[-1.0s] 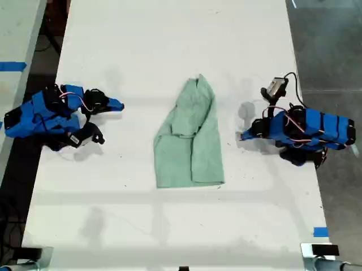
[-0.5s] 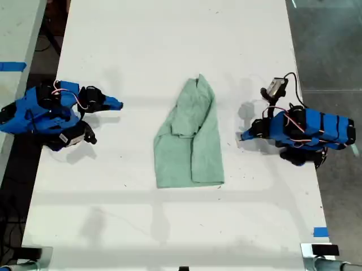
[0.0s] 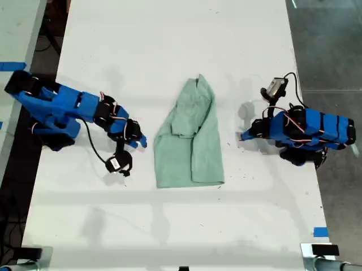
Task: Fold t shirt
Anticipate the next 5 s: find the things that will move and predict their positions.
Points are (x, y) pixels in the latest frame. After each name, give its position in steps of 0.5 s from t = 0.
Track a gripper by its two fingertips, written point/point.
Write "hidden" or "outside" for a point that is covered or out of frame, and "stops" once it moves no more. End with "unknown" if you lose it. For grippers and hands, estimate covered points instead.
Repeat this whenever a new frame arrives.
green cloth: (191, 141) (189, 141) (184, 142) (183, 144) (186, 141) (189, 139) stops
robot's left gripper: (140, 147)/(143, 146) (159, 166)/(165, 166) (154, 163)/(154, 163) (165, 160)/(165, 160) (188, 161)/(188, 161) (192, 163)/(202, 167) (191, 150)/(201, 151) (158, 128)/(166, 127) (112, 101)/(113, 100) (124, 120)/(124, 120) (124, 120)/(124, 120)

